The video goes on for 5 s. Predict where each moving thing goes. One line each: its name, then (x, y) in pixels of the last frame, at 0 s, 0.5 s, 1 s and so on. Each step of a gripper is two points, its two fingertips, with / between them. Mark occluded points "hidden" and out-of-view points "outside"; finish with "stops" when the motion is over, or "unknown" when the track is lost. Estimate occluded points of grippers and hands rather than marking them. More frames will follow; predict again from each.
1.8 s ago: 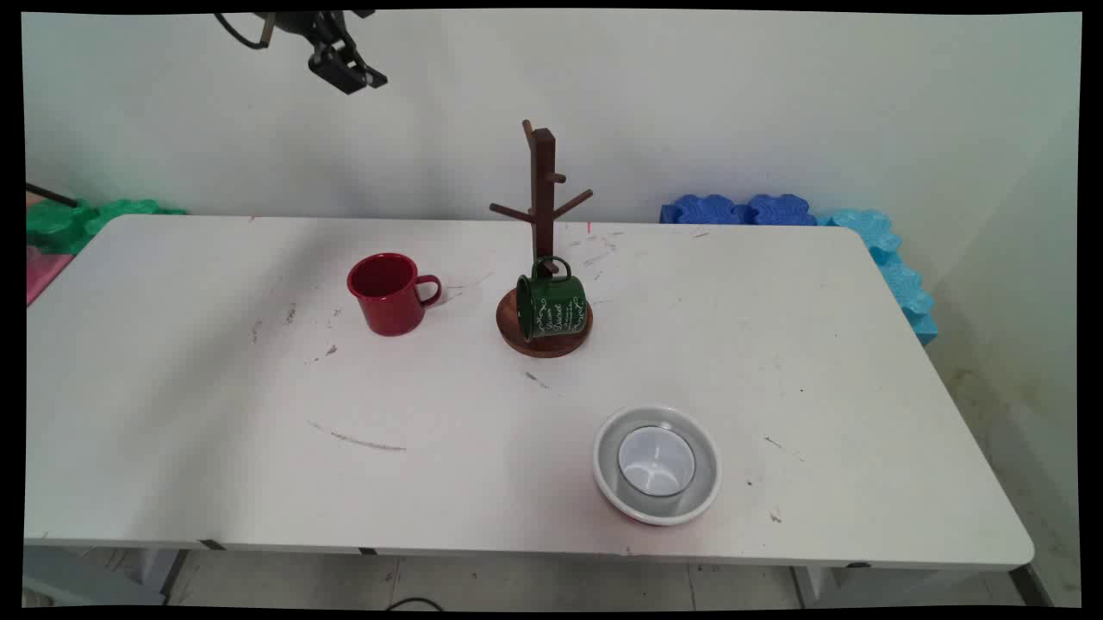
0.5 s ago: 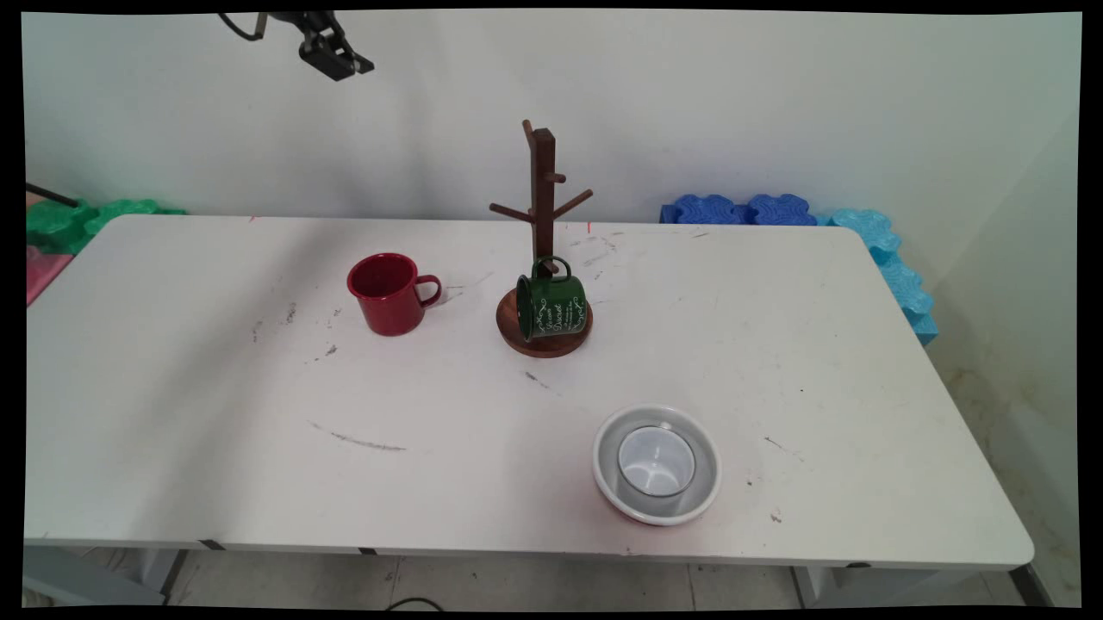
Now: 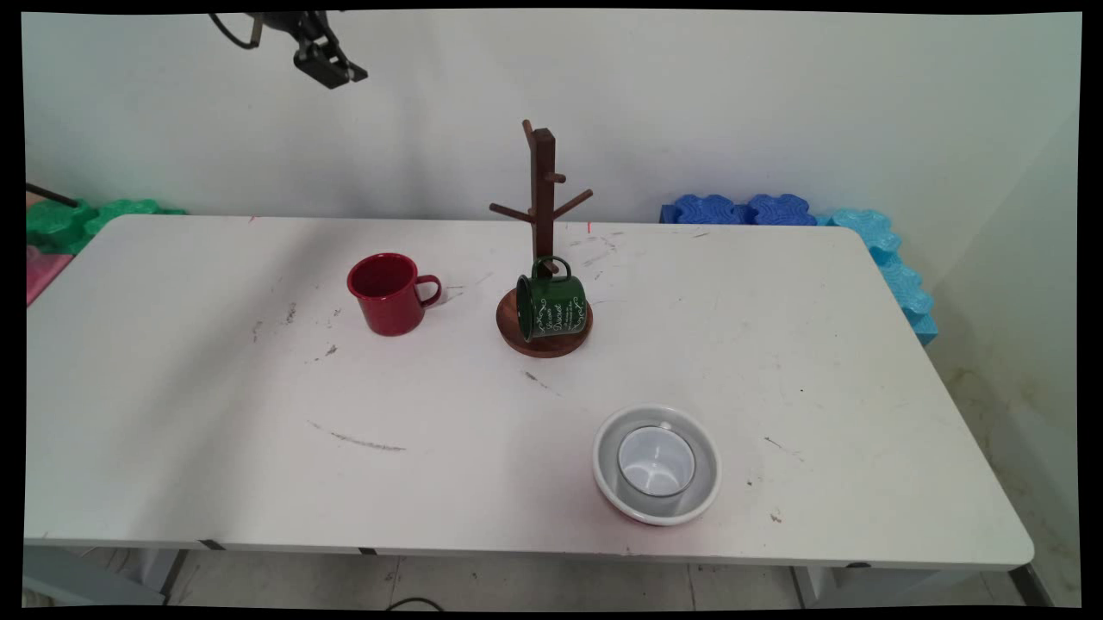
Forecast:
black robot gripper: (364, 74)/(348, 5) (356, 106)/(340, 39) (364, 165)/(350, 103) (403, 228)/(389, 171) (442, 278)/(425, 226) (478, 307)/(457, 260) (504, 317)/(478, 277) (523, 322)/(494, 287) (537, 325)/(508, 294) (546, 325)/(518, 298) (554, 326)/(526, 301)

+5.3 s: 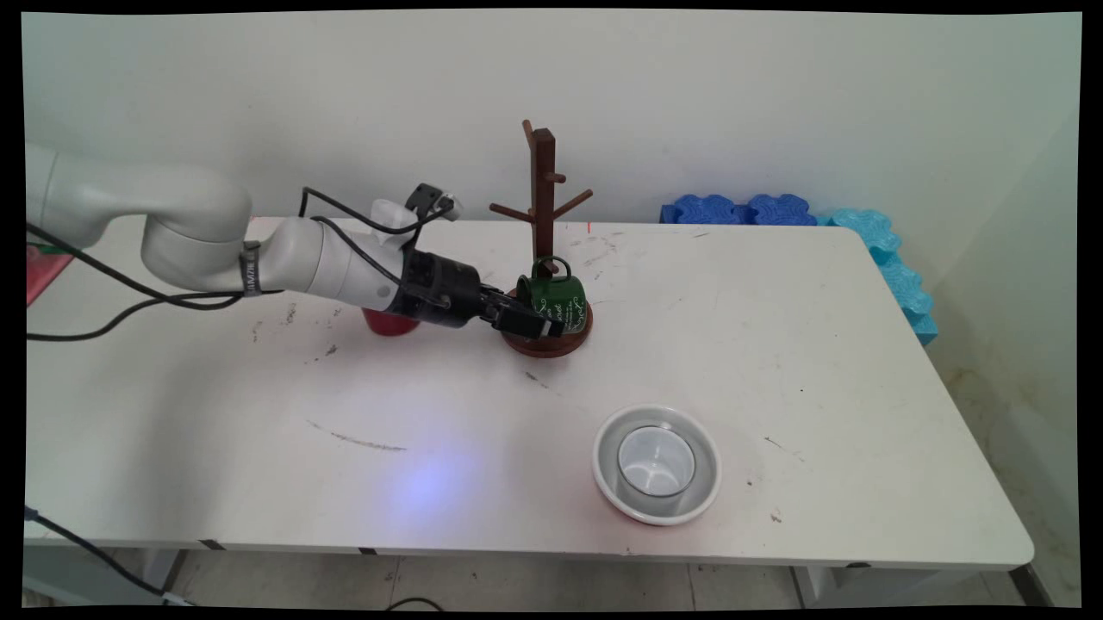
green mug: (551, 303) (553, 303) (555, 304) (558, 306) (560, 303) (559, 300) (563, 304) (569, 311) (574, 318) (571, 317) (553, 312)
black robot gripper: (562, 329)/(533, 303) (560, 327)/(539, 310) (559, 326)/(545, 316) (560, 329)/(548, 320) (562, 327)/(550, 319) (562, 326)/(550, 317) (564, 330)/(552, 321) (567, 338)/(557, 329) (572, 346)/(561, 335) (567, 346)/(557, 336) (545, 341)/(538, 331)

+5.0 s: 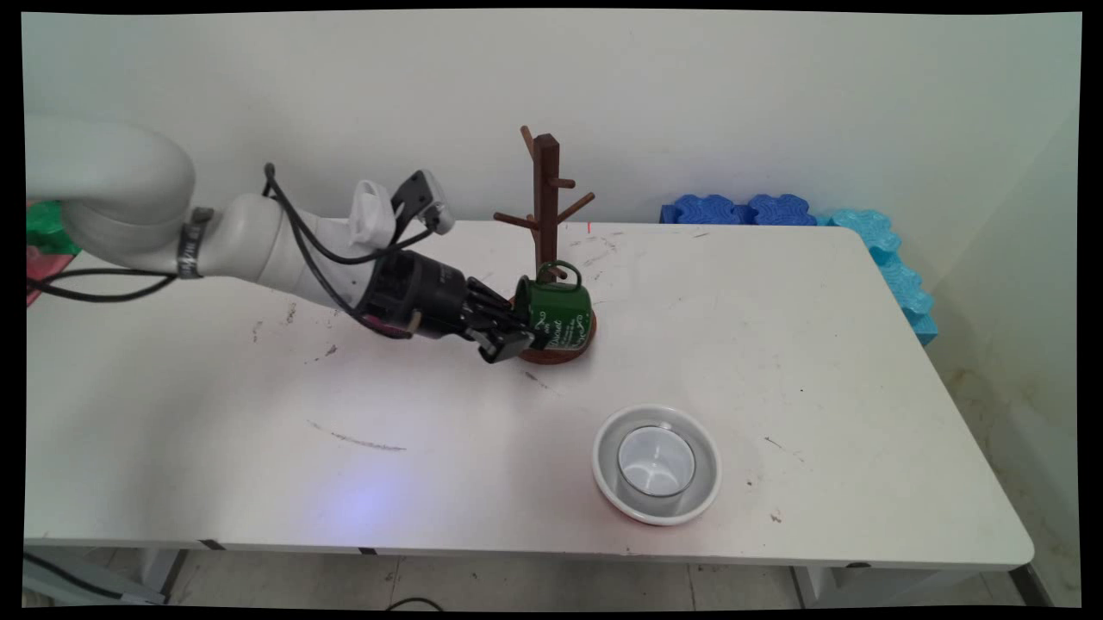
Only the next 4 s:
green mug: (553, 312) (521, 307) (487, 314) (456, 324) (424, 331) (396, 337) (383, 344) (371, 351) (364, 355)
black robot gripper: (545, 341)/(538, 331) (511, 339)/(505, 329) (468, 345)/(466, 335) (431, 352)/(432, 340) (396, 356)/(399, 344) (367, 359)/(370, 347) (355, 365)/(359, 353) (343, 370)/(348, 358) (336, 374)/(341, 362)

